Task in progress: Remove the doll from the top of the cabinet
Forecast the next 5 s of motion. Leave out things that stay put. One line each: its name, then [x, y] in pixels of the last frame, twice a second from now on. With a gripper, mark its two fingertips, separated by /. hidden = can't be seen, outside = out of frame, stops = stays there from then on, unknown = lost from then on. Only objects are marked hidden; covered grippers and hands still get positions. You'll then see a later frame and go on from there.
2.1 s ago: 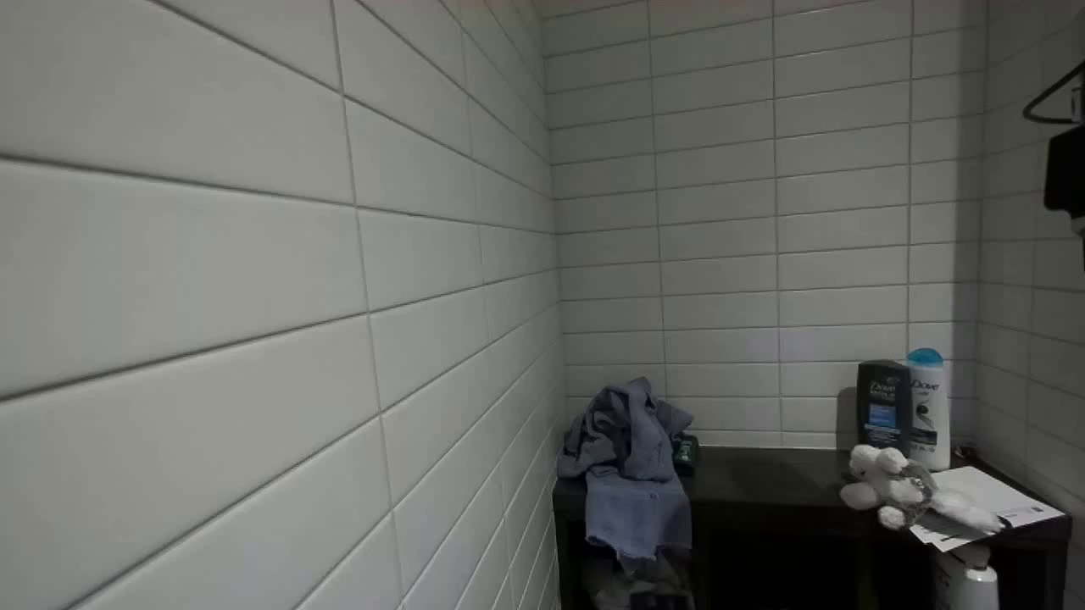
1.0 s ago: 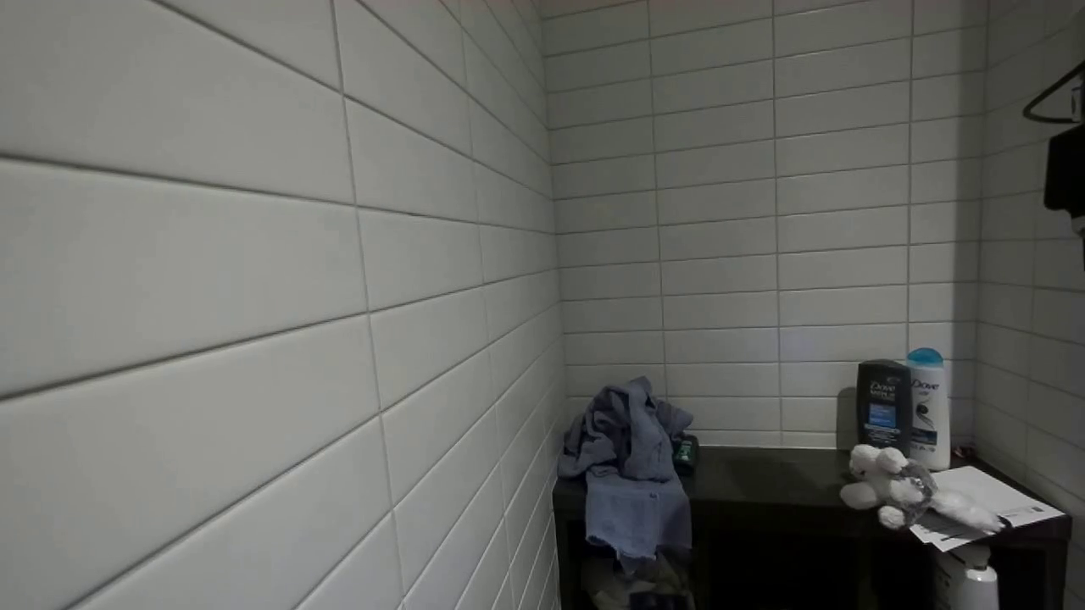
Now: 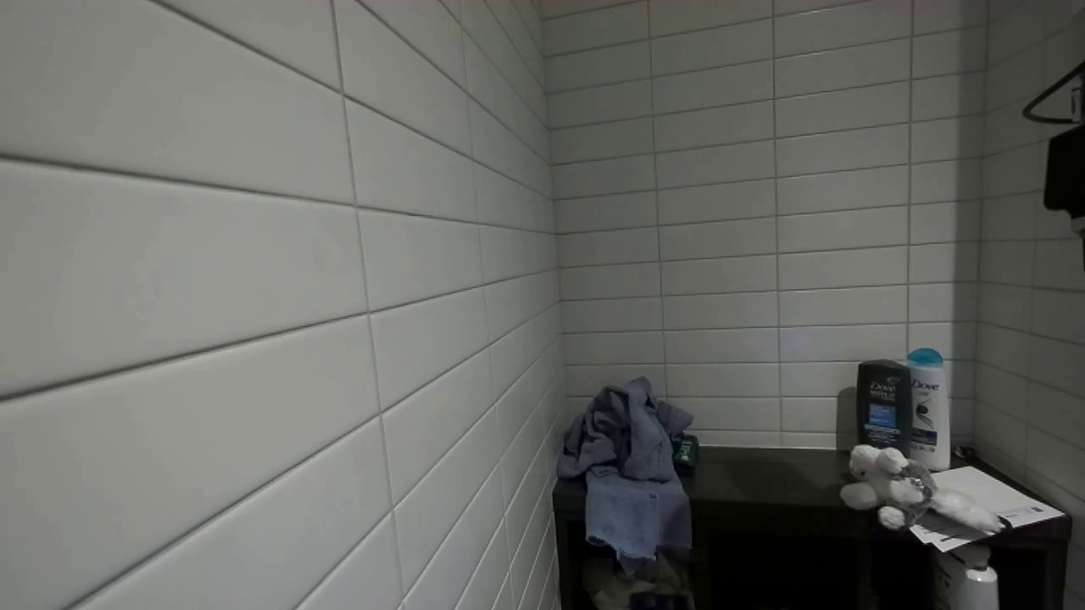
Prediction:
gripper: outside outside [1065, 297]/[956, 268] [978, 323]/[876, 294] [924, 333]/[835, 304] [887, 319]/[808, 294] [887, 320]/[808, 296] [887, 320]/[808, 296] [845, 332]/[787, 305] [860, 371]/[800, 346] [959, 345]/[884, 336]

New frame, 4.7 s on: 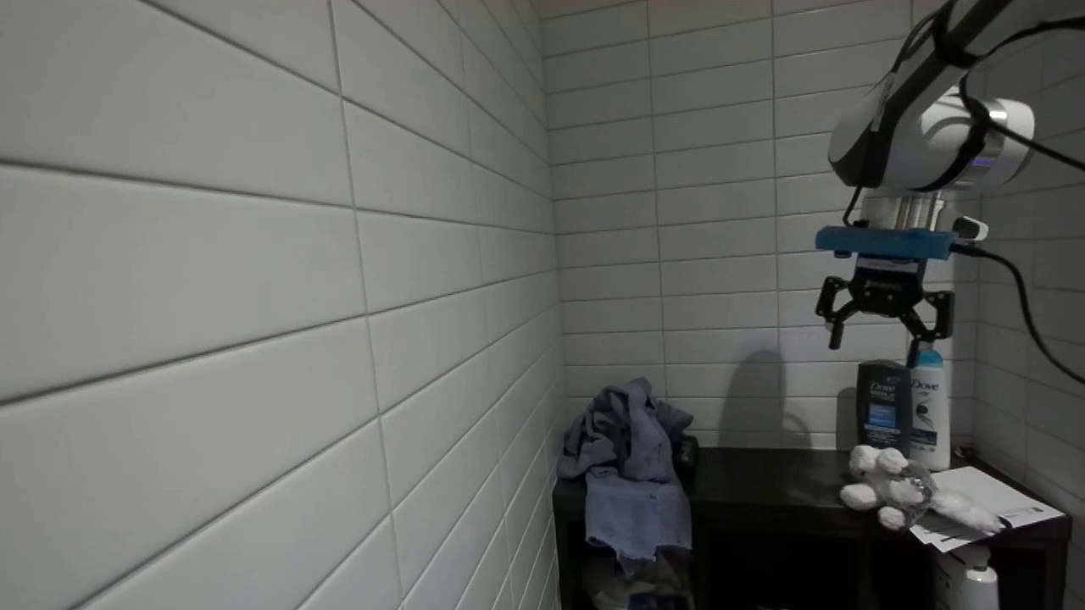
gripper: [903, 370]/[833, 352] [949, 341]/[877, 331] [888, 365]/[827, 351] [862, 380]/[805, 366] [892, 388]/[830, 374] [892, 405]/[828, 391] [874, 420]/[813, 407] [915, 407]/[842, 399] [917, 407]/[843, 400] [917, 407]/[843, 400] [893, 409]/[826, 397]

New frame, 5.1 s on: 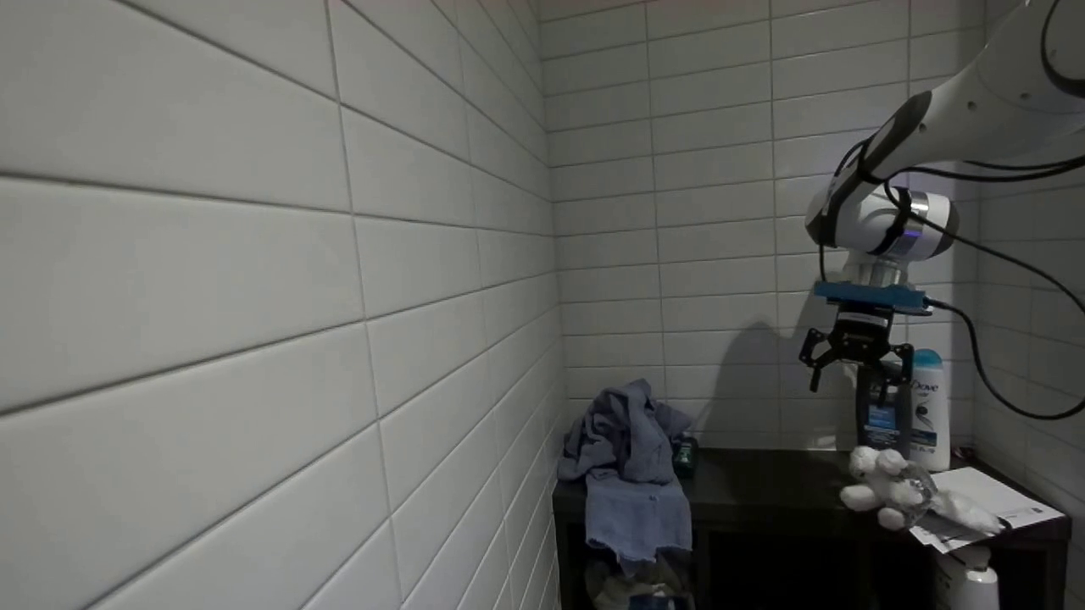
grey and white plush doll: [910, 493] [910, 493] [910, 493] [910, 493] [910, 493] [911, 496] [921, 536] hidden hidden hidden hidden
gripper: [879, 410]/[816, 395] [869, 419]/[812, 398] [904, 446]/[844, 424] [914, 452]/[852, 434] [883, 446]/[826, 431] [878, 448]/[822, 433] [880, 457]/[823, 443] [904, 505]/[841, 487] stops

